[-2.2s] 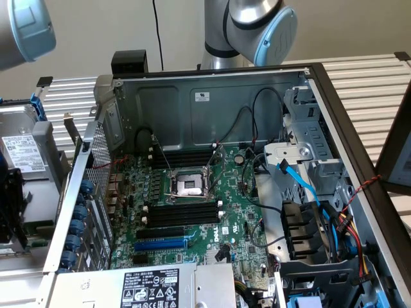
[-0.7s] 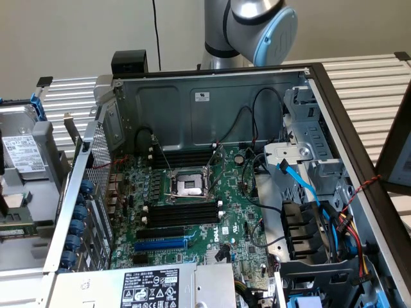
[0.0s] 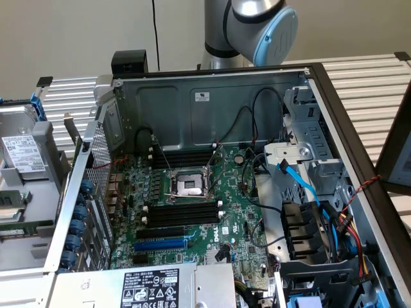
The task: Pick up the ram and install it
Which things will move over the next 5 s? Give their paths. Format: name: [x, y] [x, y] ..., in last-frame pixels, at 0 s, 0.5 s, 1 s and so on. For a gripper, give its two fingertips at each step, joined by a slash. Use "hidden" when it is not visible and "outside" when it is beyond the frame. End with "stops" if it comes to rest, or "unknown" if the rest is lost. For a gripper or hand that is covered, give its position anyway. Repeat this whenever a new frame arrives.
green RAM stick: [6, 200] [5, 187] [3, 175] [1, 169] hidden hidden hidden [3, 142] [5, 142] [7, 142] [9, 142]

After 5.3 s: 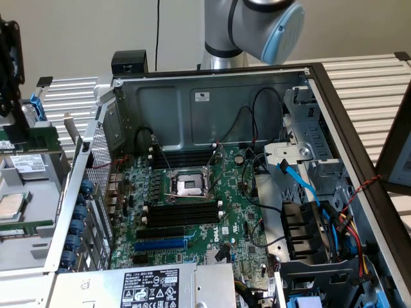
green RAM stick: [10, 142] [24, 141] [38, 140] [52, 139] [67, 138] [85, 137] [102, 135] [120, 133] [137, 132] [157, 129] [174, 127]
black two-finger gripper: [18, 142]/[22, 137] [33, 141]/[37, 136] [48, 140]/[52, 136] [64, 139]/[67, 135] [79, 138]/[83, 134] [98, 136]/[100, 132] [116, 134]/[118, 130] [134, 133]/[136, 128] [152, 131]/[153, 127] [172, 129]/[173, 125] [189, 127]/[189, 122]

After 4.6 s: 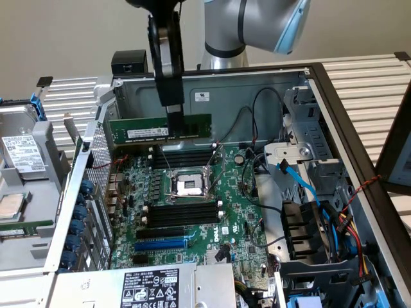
green RAM stick: [161, 129] [178, 127] [189, 124] [193, 121] [197, 118] [201, 115] [202, 112] [202, 109] stops
black two-finger gripper: [176, 129]/[177, 124] [192, 126]/[193, 122] [204, 123]/[204, 119] [208, 120]/[208, 116] [212, 118]/[212, 113] [216, 115]/[216, 110] [217, 112]/[216, 107] [217, 108]/[216, 104] stops

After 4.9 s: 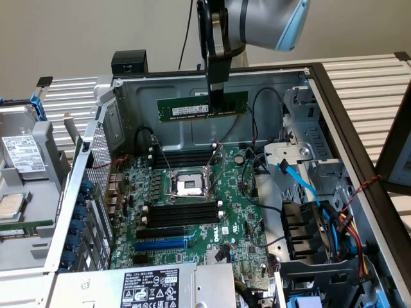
green RAM stick: [203, 107] [198, 109] [194, 112] [190, 117] [185, 123] [185, 128] [185, 134] [184, 140] [184, 146] [184, 151] [184, 157]
black two-finger gripper: [216, 106]/[216, 101] [212, 109]/[211, 104] [208, 111]/[207, 107] [203, 116]/[202, 112] [198, 122]/[198, 118] [198, 127]/[198, 124] [197, 133]/[197, 129] [196, 139]/[196, 135] [196, 145]/[196, 141] [195, 151]/[195, 147] [195, 157]/[195, 153]

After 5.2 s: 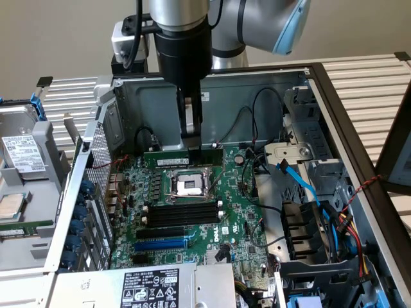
green RAM stick: [184, 160] [184, 164] [184, 168] [184, 174] [184, 179] [184, 184] [182, 190] [181, 195] [182, 198] [182, 202] [181, 206]
black two-finger gripper: [195, 159]/[195, 155] [194, 163]/[194, 159] [194, 168]/[194, 164] [194, 173]/[194, 169] [193, 178]/[193, 174] [193, 184]/[193, 180] [192, 189]/[192, 185] [191, 194]/[191, 190] [191, 198]/[191, 194] [191, 202]/[191, 198] [191, 205]/[191, 201]

